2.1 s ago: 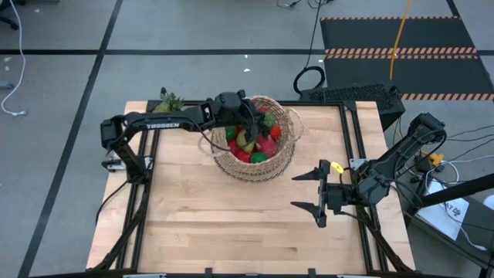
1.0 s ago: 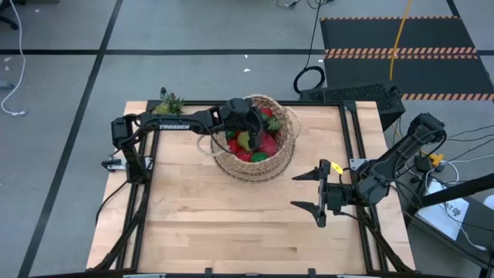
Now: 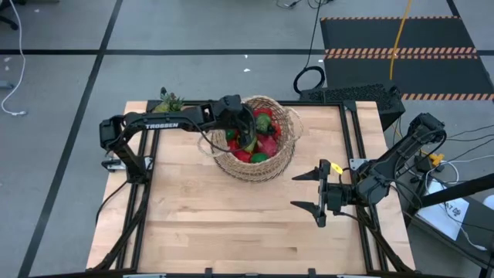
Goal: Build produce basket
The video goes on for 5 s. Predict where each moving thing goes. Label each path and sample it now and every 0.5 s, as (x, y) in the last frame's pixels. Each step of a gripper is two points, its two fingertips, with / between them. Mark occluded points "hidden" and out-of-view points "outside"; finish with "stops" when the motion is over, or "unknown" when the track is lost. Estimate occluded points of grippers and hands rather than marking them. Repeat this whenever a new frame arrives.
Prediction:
robot's left gripper: (255, 119)/(255, 121) (250, 115)/(253, 123) (241, 117)/(243, 125) (236, 120)/(237, 124) (217, 129)/(217, 129) (203, 143)/(203, 144) (205, 143)/(206, 144) (201, 142)/(201, 143) (196, 157)/(196, 157) (199, 163)/(199, 163) (199, 164)/(199, 165)
robot's right gripper: (290, 201)/(292, 179) (290, 198)/(293, 176) (290, 190)/(295, 168) (292, 181)/(299, 162) (304, 165)/(305, 162) (308, 164)/(308, 164) (306, 169)/(306, 169) (308, 169)/(308, 169) (310, 174)/(310, 174) (313, 175)/(313, 175) (315, 178)/(315, 178)

